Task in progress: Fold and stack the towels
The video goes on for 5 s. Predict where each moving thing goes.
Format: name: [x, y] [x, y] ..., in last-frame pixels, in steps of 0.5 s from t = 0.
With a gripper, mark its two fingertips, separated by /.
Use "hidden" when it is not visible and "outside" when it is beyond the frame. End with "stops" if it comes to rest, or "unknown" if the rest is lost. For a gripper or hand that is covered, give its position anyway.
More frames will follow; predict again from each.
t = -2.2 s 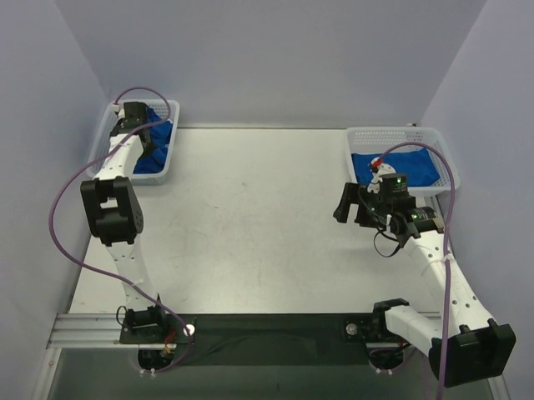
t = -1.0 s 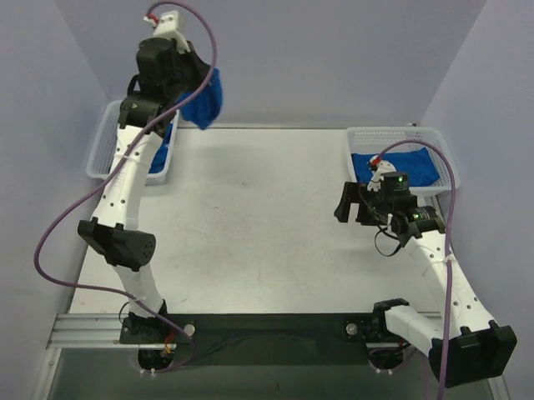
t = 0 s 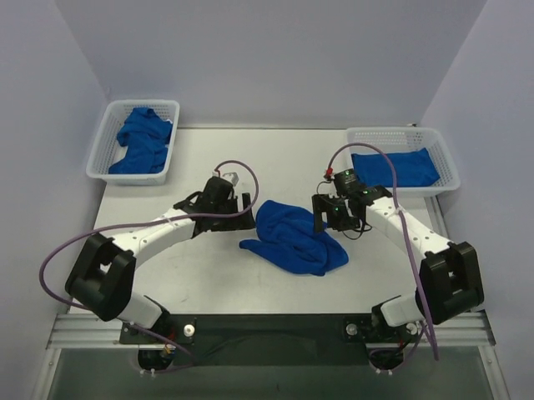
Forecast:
blue towel: [295, 238] [295, 239] [295, 239] [295, 240] [296, 241] [297, 242] [299, 242] [292, 240] [275, 237] [282, 243] [285, 244]
robot's left gripper: [231, 226]/[255, 223] [243, 235]/[264, 235] [244, 249]/[258, 250] [239, 261]/[244, 262] [230, 270]/[238, 271] [247, 210]/[267, 209] [274, 222]/[288, 223] [273, 216]/[273, 216] [259, 236]/[266, 238] [249, 221]/[270, 226] [259, 224]/[276, 222]
robot's right gripper: [314, 230]/[334, 227] [318, 216]/[330, 217] [317, 222]/[327, 223] [320, 210]/[320, 210] [328, 158]/[328, 158] [336, 202]/[336, 202] [342, 227]/[342, 227] [335, 213]/[335, 213] [324, 204]/[324, 204] [333, 232]/[333, 232] [340, 244]/[340, 244]

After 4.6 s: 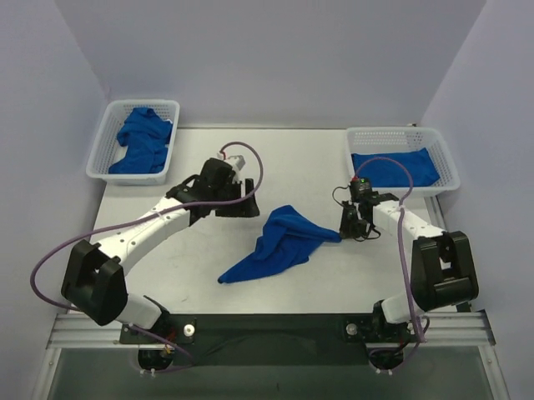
robot's left gripper: [240, 212]/[261, 212] [266, 224]/[281, 223] [265, 196]/[265, 196] [255, 228]/[256, 229] [260, 241]/[276, 251] [237, 202]/[256, 201] [250, 224]/[264, 217] [259, 218]/[266, 213] [259, 213]/[265, 209] [253, 218]/[265, 209] [260, 221]/[270, 214]
robot's right gripper: [339, 236]/[339, 236] [340, 244]/[340, 244] [330, 236]/[330, 236] [314, 221]/[314, 221] [327, 238]/[327, 238] stops

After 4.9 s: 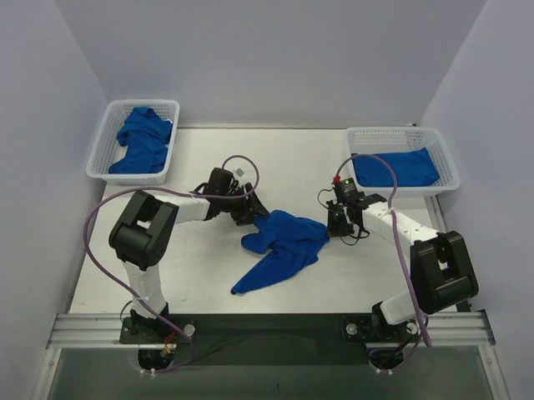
blue towel: [283, 247] [283, 247] [283, 247] [283, 240] [285, 202] [275, 158] [265, 113] [278, 145] [273, 205] [266, 188] [259, 163]
robot's left gripper: [258, 220]/[269, 213] [258, 215]/[265, 210] [261, 209]/[264, 207] [259, 207]/[259, 207] [239, 130]/[239, 130] [212, 52]/[212, 52] [180, 33]/[180, 33] [156, 59]/[156, 59] [225, 97]/[225, 97] [223, 93]/[223, 93] [226, 109]/[226, 109]
robot's right gripper: [326, 235]/[326, 235] [326, 235]/[326, 235] [326, 235]/[326, 235] [328, 231]/[328, 231] [338, 152]/[338, 152] [358, 69]/[358, 69] [379, 51]/[379, 51] [413, 54]/[413, 54] [329, 82]/[329, 82] [314, 95]/[314, 95] [312, 114]/[312, 114]

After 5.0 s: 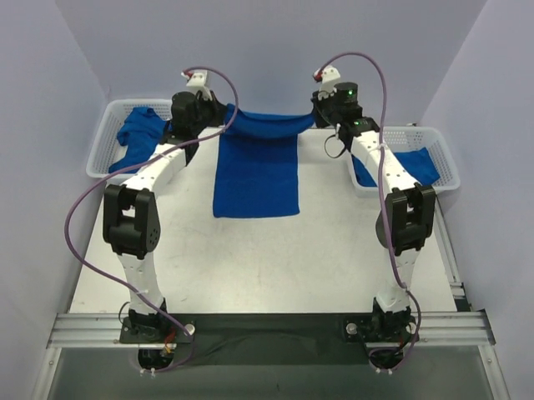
blue towel: [259, 162] [258, 172] [256, 188] [259, 214] [259, 197] [258, 186] [258, 184] [258, 187] [259, 196] [259, 205] [260, 213]
robot's left gripper: [226, 106]/[226, 106] [217, 149]/[217, 149] [214, 196]/[214, 196] [216, 220]/[216, 220] [205, 133]/[205, 133] [205, 109]/[205, 109] [205, 103]/[205, 103] [205, 113]/[205, 113] [208, 129]/[208, 129] [206, 152]/[206, 152] [210, 202]/[210, 202]
robot's right gripper: [312, 110]/[312, 110] [298, 156]/[298, 156] [297, 211]/[297, 211] [306, 224]/[306, 224] [307, 132]/[307, 132] [304, 112]/[304, 112] [308, 87]/[308, 87] [305, 110]/[305, 110] [308, 116]/[308, 116] [305, 149]/[305, 149] [305, 192]/[305, 192]

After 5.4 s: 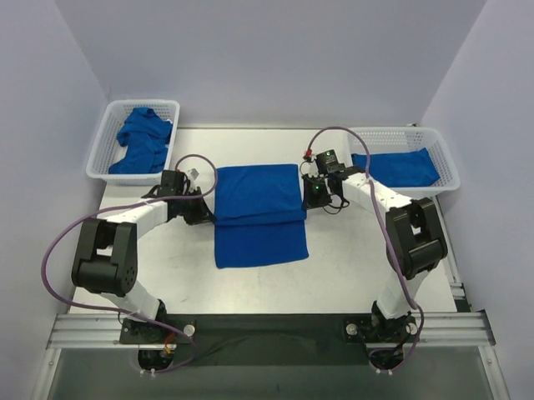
blue towel: [260, 215] [259, 215] [258, 224] [259, 219] [264, 196] [262, 196] [261, 195] [260, 198] [260, 202] [259, 206] [258, 209]
robot's left gripper: [215, 219]/[215, 219] [212, 208]/[212, 208] [215, 245]/[215, 245] [220, 243]/[220, 243] [222, 208]/[222, 208] [219, 215]/[219, 215] [213, 180]/[213, 180] [212, 211]/[212, 211] [218, 226]/[218, 226] [217, 203]/[217, 203] [216, 240]/[216, 240]
robot's right gripper: [303, 207]/[303, 207] [306, 190]/[306, 190] [304, 225]/[304, 225] [300, 235]/[300, 235] [309, 208]/[309, 208] [308, 209]/[308, 209] [311, 177]/[311, 177] [308, 202]/[308, 202] [308, 217]/[308, 217] [308, 187]/[308, 187] [309, 207]/[309, 207]

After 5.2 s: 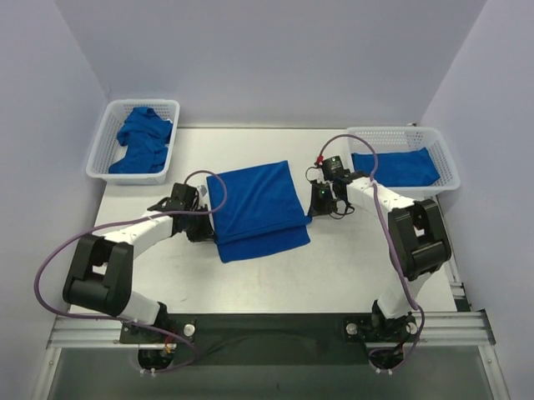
blue towel: [258, 211] [258, 211] [257, 212] [257, 214] [256, 217] [255, 221] [255, 225] [255, 224] [254, 227] [254, 232] [254, 232]
robot's left gripper: [216, 239]/[216, 239] [213, 211]/[213, 211] [215, 246]/[215, 246] [216, 244]/[216, 244] [209, 207]/[209, 207] [214, 253]/[214, 253] [215, 255]/[216, 255] [210, 199]/[210, 199] [208, 253]/[208, 253] [211, 268]/[215, 267] [207, 253]/[227, 250]
robot's right gripper: [309, 214]/[309, 214] [311, 199]/[311, 199] [310, 227]/[310, 227] [310, 230]/[310, 230] [310, 206]/[310, 206] [310, 239]/[310, 239] [309, 240]/[309, 240] [306, 199]/[306, 199] [308, 242]/[308, 242] [305, 251]/[307, 251] [302, 236]/[311, 233]

